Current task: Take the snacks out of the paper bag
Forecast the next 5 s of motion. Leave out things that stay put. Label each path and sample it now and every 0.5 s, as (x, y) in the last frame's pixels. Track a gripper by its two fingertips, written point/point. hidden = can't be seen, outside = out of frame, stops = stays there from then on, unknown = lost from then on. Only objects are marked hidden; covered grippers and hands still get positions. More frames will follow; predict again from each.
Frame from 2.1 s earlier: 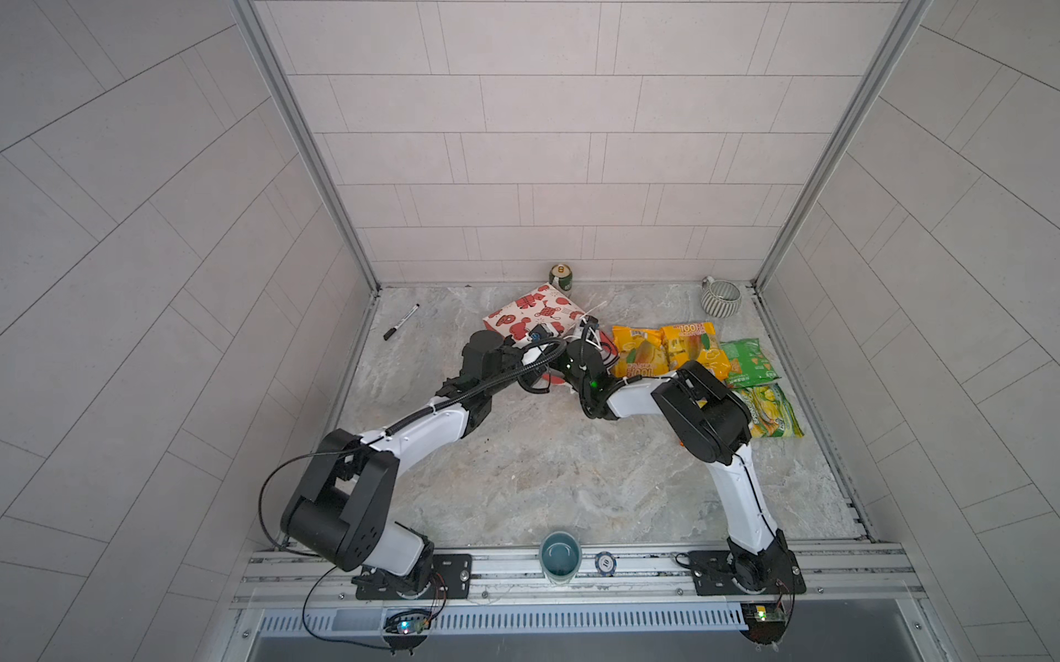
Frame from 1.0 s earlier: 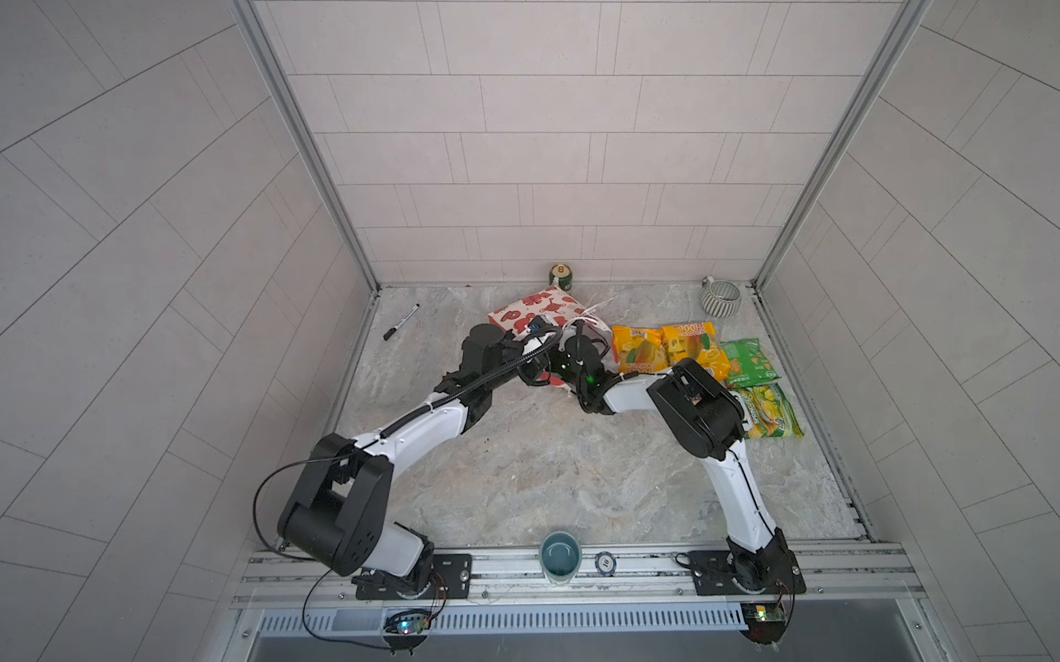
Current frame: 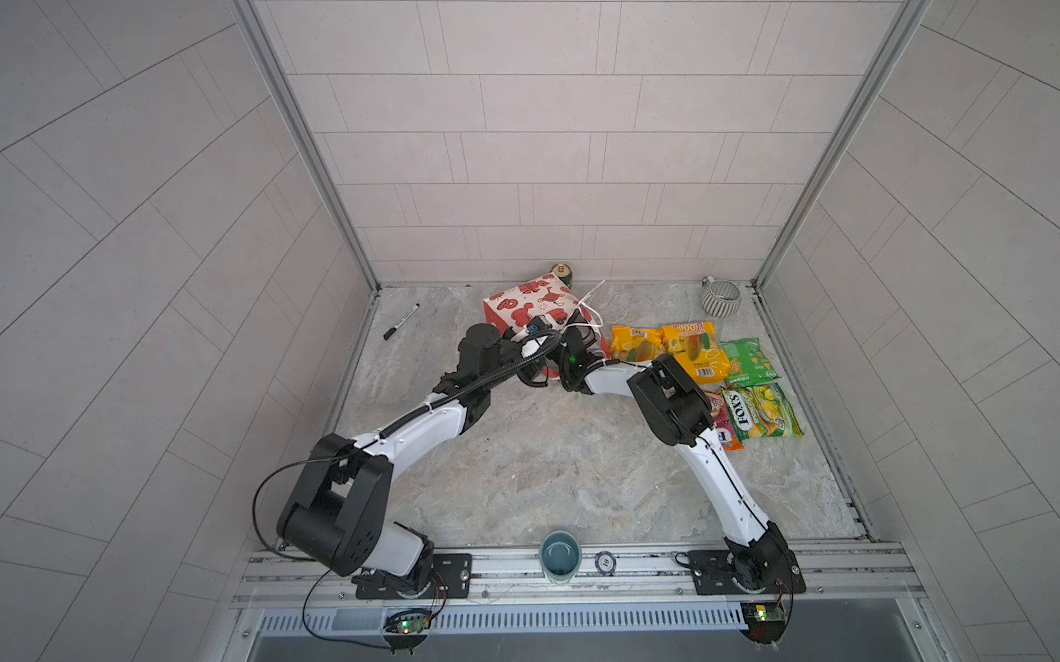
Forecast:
right gripper: (535, 334)/(548, 324) (538, 334)/(552, 324) (547, 337)/(558, 326) (554, 340)/(564, 329) (560, 344)/(570, 333) (553, 344)/(564, 333) (546, 340)/(558, 329) (542, 339)/(553, 329) (547, 341)/(555, 333) (561, 350)/(564, 345) (567, 359)/(571, 354)

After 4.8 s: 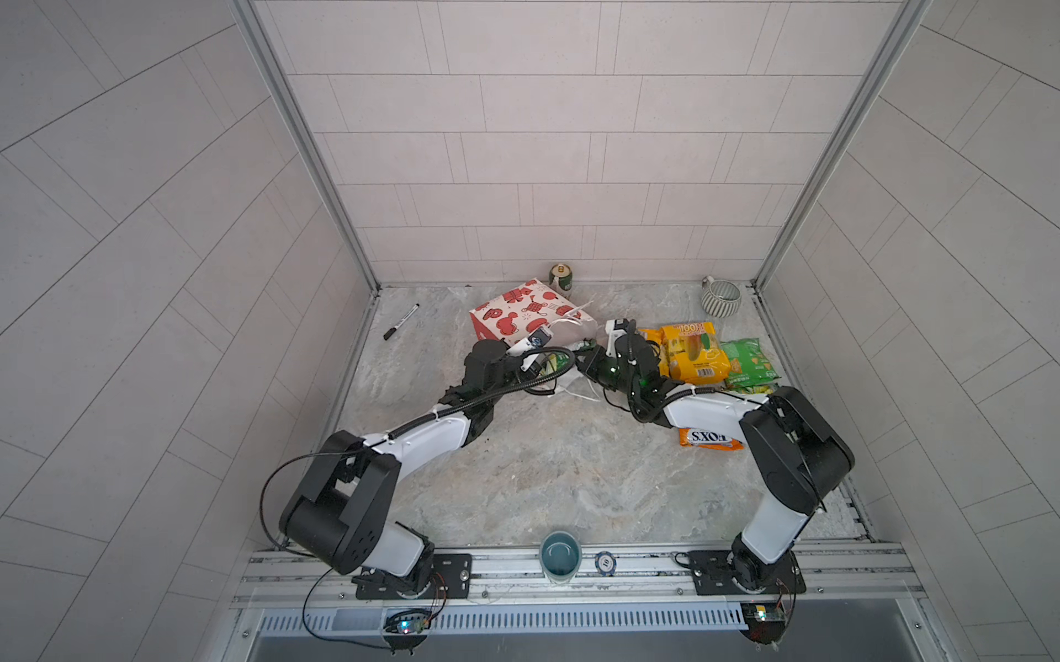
green snack packet: (556, 359) (554, 364) (552, 370) (557, 375) (565, 381) (566, 379) (563, 373) stops
right gripper: (568, 357)/(571, 353) (567, 360)/(570, 356) (565, 363)/(568, 359) (568, 371)/(571, 366) (571, 379)/(575, 374) (572, 377)/(576, 372) (572, 371)/(576, 366) stops

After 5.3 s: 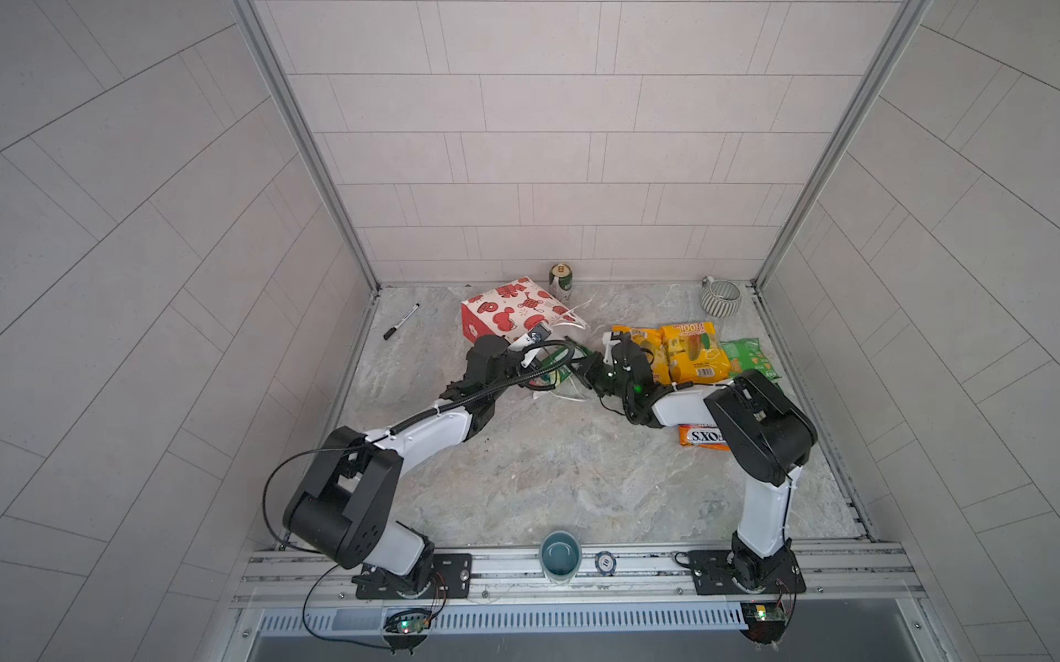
red and white paper bag: (522, 323) (520, 318) (553, 298) (524, 320) (511, 318) (500, 319) (502, 316) (511, 314) stops
green snack packet: (560, 366) (583, 338) (671, 308) (650, 396) (638, 424) stops
left gripper: (552, 339)/(555, 344) (543, 328)/(547, 333) (522, 283)/(522, 288) (500, 311)/(500, 316) (484, 307)/(484, 311) (471, 309)/(471, 314) (471, 312)/(471, 317) (481, 309)/(481, 314) (485, 308)/(485, 313) (472, 290)/(480, 318) (434, 361)/(459, 369)
right gripper: (570, 364)/(573, 359) (583, 336)/(586, 331) (672, 308)/(676, 303) (650, 389)/(652, 384) (640, 415)/(640, 410) (641, 416)/(641, 410) (656, 416)/(656, 406) (657, 409)/(657, 393) (653, 399)/(654, 383) (649, 357)/(643, 334) (682, 344)/(714, 349)

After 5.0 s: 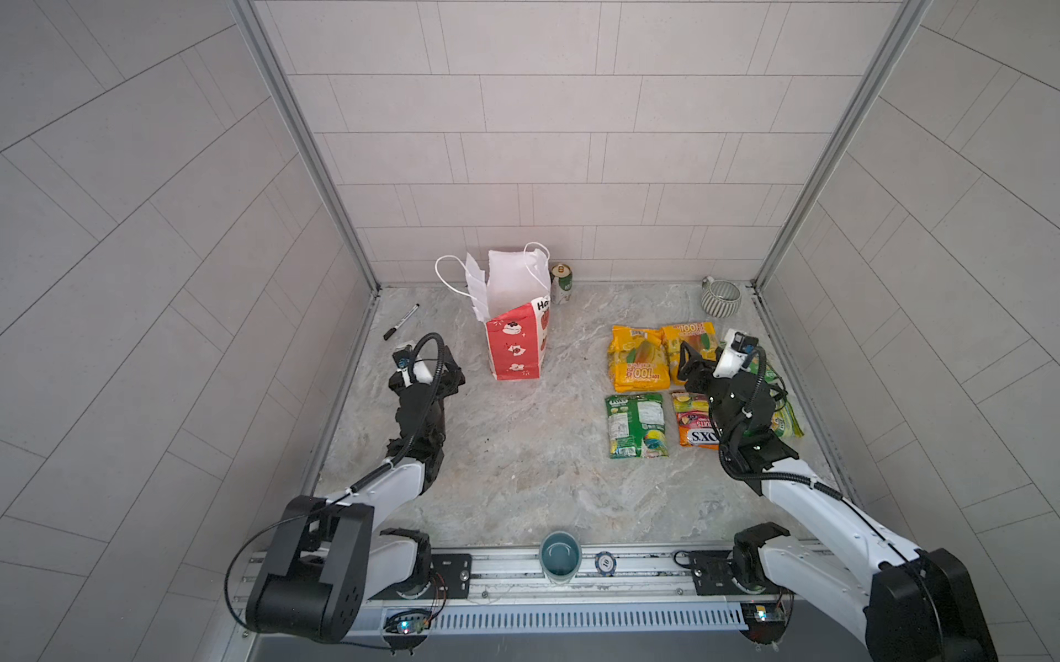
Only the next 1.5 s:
left gripper: (434, 361)/(459, 369) (396, 374)/(454, 362) (411, 389)/(469, 384) (411, 384)/(470, 379)
right gripper: (682, 344)/(714, 349) (699, 379)/(749, 384) stops

